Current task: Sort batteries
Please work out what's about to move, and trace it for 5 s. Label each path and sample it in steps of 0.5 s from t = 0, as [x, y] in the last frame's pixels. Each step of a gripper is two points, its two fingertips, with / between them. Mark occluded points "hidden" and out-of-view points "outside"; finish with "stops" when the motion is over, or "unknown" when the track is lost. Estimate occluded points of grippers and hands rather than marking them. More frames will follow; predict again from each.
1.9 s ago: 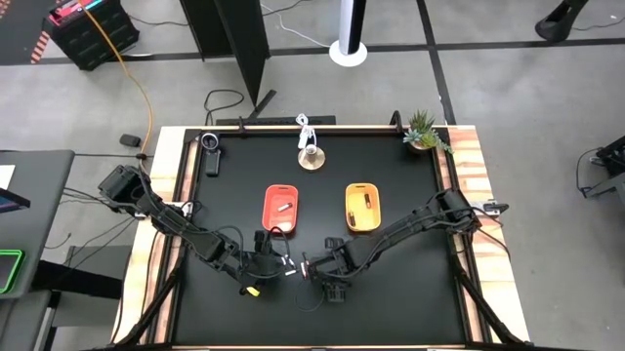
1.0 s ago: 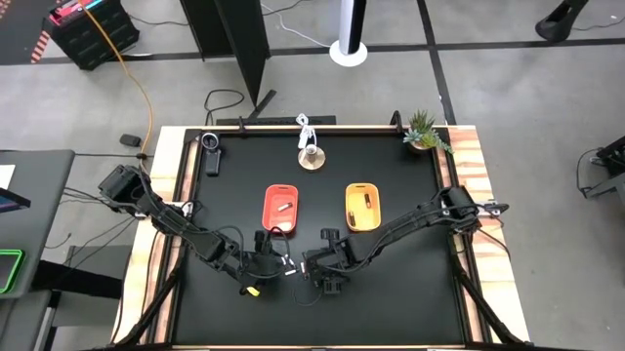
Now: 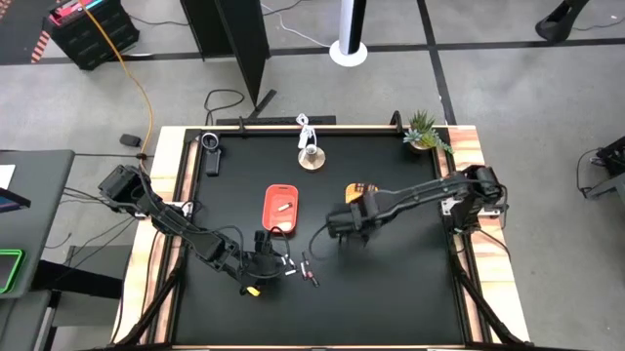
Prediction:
white battery: [284, 260] [284, 260] [284, 260] [285, 261] hidden hidden hidden [274, 304] [276, 324] [276, 334] hidden
left gripper: [287, 256]/[285, 270] [287, 256]/[285, 270] [287, 256]/[283, 269] [289, 255]/[283, 269] [292, 256]/[284, 269] [294, 259]/[286, 270] [294, 261]/[288, 269] [292, 258]/[287, 264] [283, 235]/[280, 241] [271, 220]/[270, 229] [267, 251]/[266, 266]
right gripper: [345, 222]/[346, 228] [352, 211]/[353, 221] [350, 219]/[352, 230] [348, 234]/[351, 246] [346, 244]/[350, 256] [346, 244]/[350, 256] [346, 244]/[350, 256] [345, 244]/[349, 257] [341, 246]/[345, 259] [331, 253]/[335, 266] [320, 268]/[324, 280]

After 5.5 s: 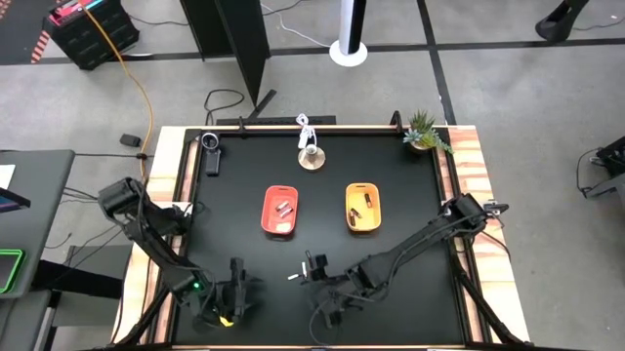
white battery: hidden hidden hidden hidden hidden hidden [280, 348] [291, 332] [302, 307] [310, 292] [313, 284]
left gripper: [264, 282]/[262, 303] [249, 307]/[244, 329] [259, 333]/[253, 347] [267, 338]/[263, 349] [274, 338]/[271, 349] [276, 340]/[273, 349] [277, 342]/[275, 349] [277, 341]/[275, 349] [279, 301]/[279, 320] [276, 263]/[275, 287] [270, 247]/[268, 268]
right gripper: [309, 282]/[312, 294] [307, 286]/[312, 299] [307, 291]/[311, 304] [307, 292]/[312, 306] [308, 293]/[312, 307] [308, 293]/[312, 307] [308, 293]/[312, 307] [308, 293]/[312, 307] [308, 292]/[314, 305] [309, 281]/[314, 294] [310, 267]/[312, 280]

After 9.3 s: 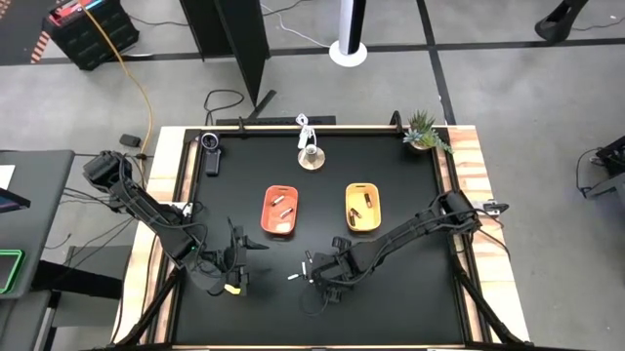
right gripper: [317, 272]/[313, 278] [317, 268]/[313, 274] [321, 255]/[318, 261] [337, 232]/[334, 238] [351, 219]/[349, 226] [340, 238]/[340, 247] [328, 256]/[328, 268] [312, 276]/[312, 289] stops

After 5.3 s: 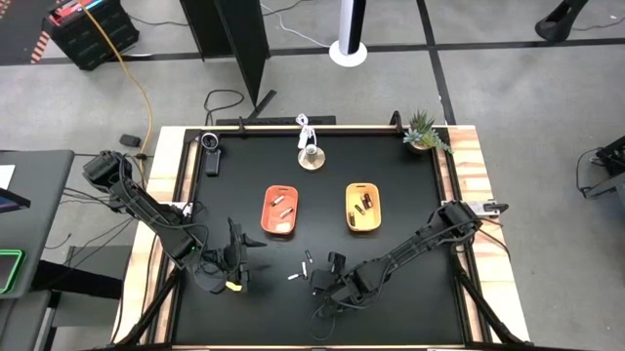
right gripper: [315, 281]/[311, 287] [313, 278]/[310, 284] [307, 271]/[304, 277] [288, 243]/[286, 249] [281, 217]/[280, 225] [287, 232]/[287, 244] [296, 252]/[296, 263] [303, 258]/[303, 270] stops

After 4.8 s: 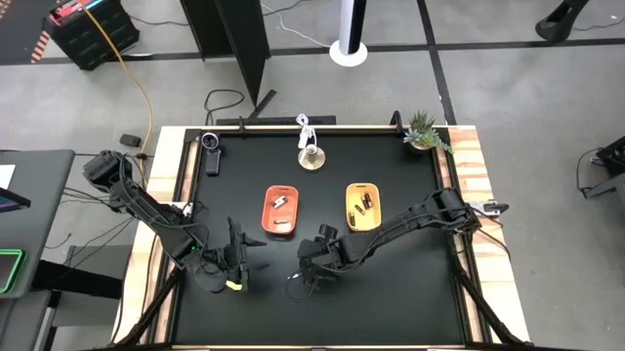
right gripper: [306, 261]/[306, 273] [306, 261]/[306, 273] [306, 261]/[306, 273] [307, 262]/[307, 274] [307, 263]/[307, 275] [293, 261]/[297, 274] [280, 258]/[288, 274] [282, 252]/[288, 270] [302, 249]/[303, 267] stops

